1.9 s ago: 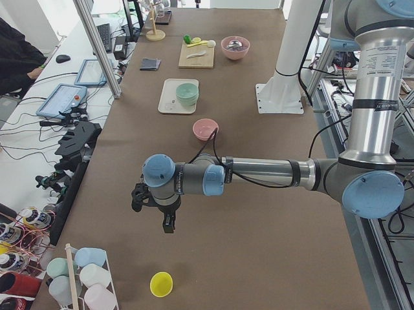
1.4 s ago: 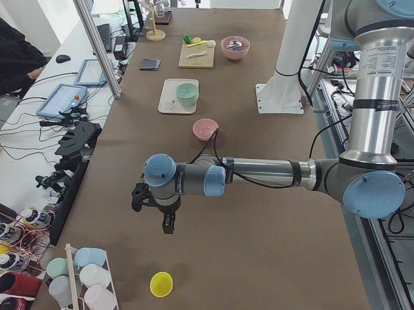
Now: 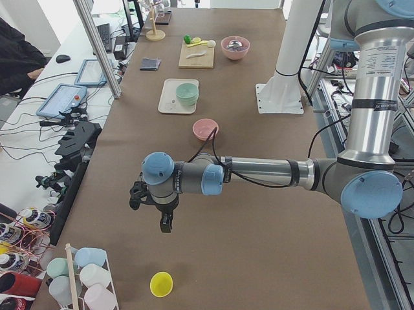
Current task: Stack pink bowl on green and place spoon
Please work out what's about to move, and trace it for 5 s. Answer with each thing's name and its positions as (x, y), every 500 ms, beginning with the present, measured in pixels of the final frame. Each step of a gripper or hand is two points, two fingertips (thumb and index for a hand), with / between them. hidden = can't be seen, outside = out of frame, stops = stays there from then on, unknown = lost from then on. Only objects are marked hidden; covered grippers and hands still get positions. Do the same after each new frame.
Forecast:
small pink bowl: (206, 129) (206, 129) (206, 129) (206, 129) (206, 129) (206, 129) (206, 129) (206, 129) (206, 129) (201, 127) (190, 122)
robot's left gripper: (169, 227)/(173, 204) (169, 227)/(173, 204) (167, 223)/(171, 199) (158, 207)/(163, 185) (155, 162)/(157, 142) (189, 133)/(188, 117) (210, 143)/(209, 128) (211, 145)/(210, 131) (209, 142)/(208, 136) (200, 136)/(200, 135) (188, 129)/(188, 128)
robot's right gripper: (197, 10)/(199, 5) (197, 10)/(199, 6) (197, 10)/(199, 6) (197, 10)/(198, 6) (197, 10)/(199, 7) (197, 12)/(199, 8) (197, 13)/(199, 9) (197, 13)/(199, 10) (197, 14)/(199, 10) (197, 14)/(198, 10) (193, 19)/(194, 15)

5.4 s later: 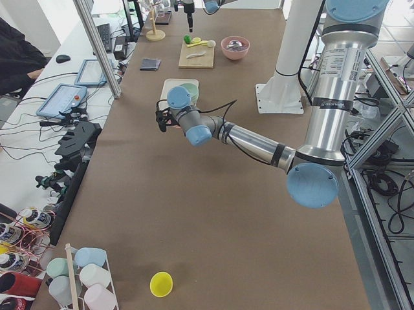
small pink bowl: (180, 118) (177, 117) (176, 117) (176, 116) (176, 116) (175, 115) (175, 97) (176, 80) (183, 82) (187, 84) (187, 87)
white spoon: (197, 55) (197, 55) (197, 55) (197, 55) (197, 55) (197, 55) (191, 49) (185, 44) (184, 44) stops
robot's left gripper: (185, 129)/(185, 128) (181, 129)/(181, 129) (180, 128)/(180, 128) (180, 128)/(180, 127) (180, 127)/(180, 127) (180, 127)/(179, 126) (174, 114)/(174, 114) (179, 89)/(179, 88) (188, 90)/(188, 89) (190, 91)/(189, 90) (190, 95)/(190, 94)
robot's right gripper: (190, 33)/(190, 28) (189, 51)/(186, 45) (190, 58)/(187, 52) (191, 58)/(189, 52) (192, 58)/(190, 54) (192, 58)/(191, 57) (187, 52)/(187, 51) (181, 46)/(181, 45) stops

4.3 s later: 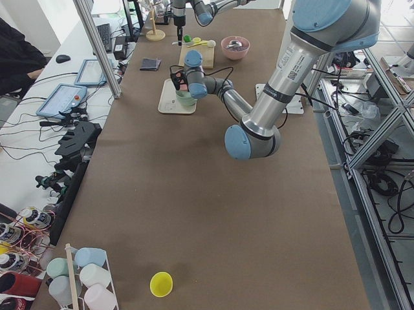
white spoon: (182, 43) (182, 43) (181, 43) (180, 47) (179, 56) (179, 69) (180, 80) (180, 83) (180, 87) stops
robot's left gripper: (189, 91)/(189, 90) (190, 93)/(190, 92) (191, 98)/(189, 94) (184, 98)/(178, 84) (161, 130)/(158, 113) (160, 141)/(157, 124) (158, 142)/(156, 124) (158, 140)/(155, 122) (152, 151)/(150, 133) (140, 181)/(143, 161) (153, 206)/(160, 184)
robot's right gripper: (179, 46)/(179, 45) (178, 46)/(178, 45) (178, 46)/(178, 45) (174, 47)/(175, 46) (170, 57)/(171, 57) (172, 75)/(173, 75) (174, 79)/(175, 77) (173, 75)/(177, 72) (171, 56)/(174, 51) (180, 28)/(180, 21) (197, 12)/(197, 7)

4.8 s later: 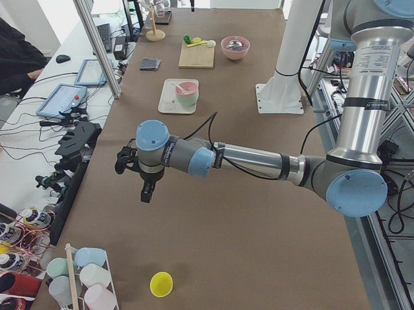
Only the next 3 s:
human hand on the left: (43, 68)/(43, 72) (44, 68)/(43, 72) (44, 67)/(43, 71) (41, 71)/(40, 75) (36, 77)/(35, 81) (34, 79)/(33, 84) (32, 82)/(31, 87)
robot's left gripper: (146, 194)/(152, 173) (165, 221)/(171, 198) (169, 225)/(174, 202) (169, 224)/(174, 201) (171, 226)/(175, 202) (173, 219)/(177, 196) (174, 219)/(178, 196)
robot's right gripper: (190, 16)/(189, 11) (207, 9)/(207, 5) (206, 8)/(207, 3) stops

